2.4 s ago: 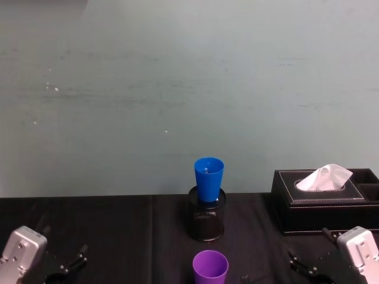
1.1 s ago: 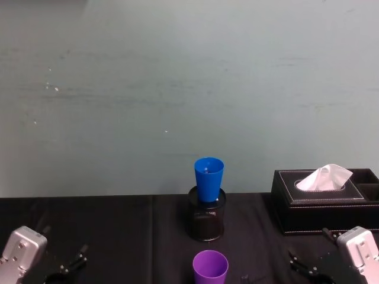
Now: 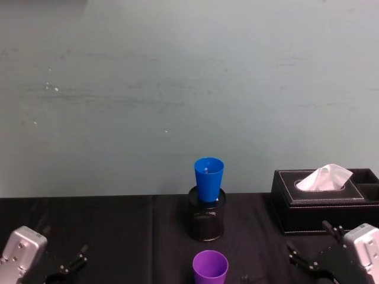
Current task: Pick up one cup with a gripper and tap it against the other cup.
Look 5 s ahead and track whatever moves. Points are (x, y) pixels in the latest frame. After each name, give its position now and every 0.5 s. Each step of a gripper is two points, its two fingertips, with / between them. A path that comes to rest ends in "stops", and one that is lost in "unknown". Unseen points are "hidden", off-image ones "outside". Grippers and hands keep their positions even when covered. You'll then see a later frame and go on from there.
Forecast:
robot's right gripper: (289, 244)/(322, 223) (263, 271)/(289, 243) outside/(255, 263) outside/(237, 264) outside/(226, 259) (200, 283)/(217, 252) (192, 278)/(209, 248) (192, 278)/(210, 249) (193, 278)/(209, 250) (194, 274)/(207, 252) (193, 275)/(206, 253)

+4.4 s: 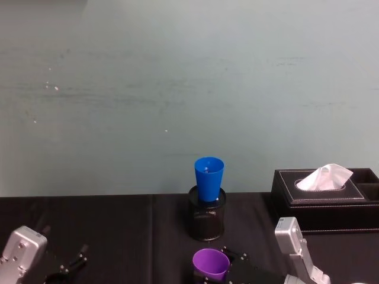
purple plastic cup: (211, 272) (210, 271) (208, 261) (207, 245) (207, 233) (208, 228) stops
robot's right gripper: (194, 274)/(207, 252) (194, 274)/(207, 252) (191, 266)/(203, 242) (189, 245)/(202, 221) (190, 231)/(203, 207) stops

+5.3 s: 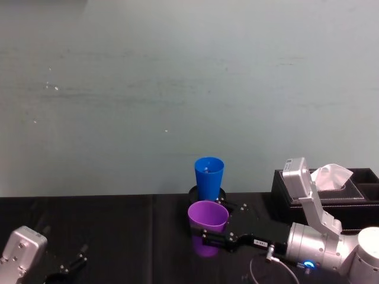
purple plastic cup: (208, 228) (208, 228) (209, 215) (210, 201) (210, 195) (210, 187) (209, 184) stops
robot's right gripper: (190, 228)/(203, 205) (190, 229)/(203, 205) (196, 212)/(209, 192) (194, 198)/(209, 182) (195, 190)/(209, 175) (194, 183)/(208, 168) (193, 178)/(207, 163) stops

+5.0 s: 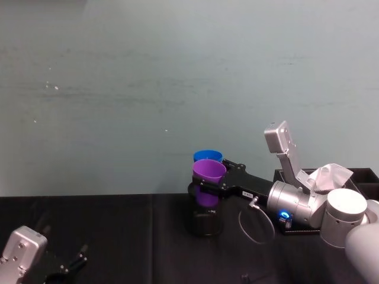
purple plastic cup: (208, 182) (208, 182) (208, 182) (208, 182) (208, 192) (207, 205) (207, 220) (211, 241) (214, 263) (215, 271) (215, 275)
robot's right gripper: (193, 178)/(207, 163) (193, 178)/(207, 163) (193, 178)/(207, 163) (193, 178)/(207, 163) (192, 181)/(206, 166) (188, 204)/(202, 185) (190, 220)/(203, 198) (197, 249)/(209, 225) (198, 270)/(210, 243) (198, 278)/(210, 252) (199, 282)/(210, 256)

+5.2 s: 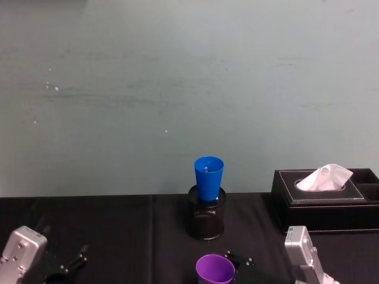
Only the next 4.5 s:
robot's right gripper: (199, 283)/(210, 258) outside/(211, 262) outside/(212, 259) outside/(213, 258) (196, 272)/(214, 239) (233, 227)/(262, 207) (255, 226)/(288, 215) stops

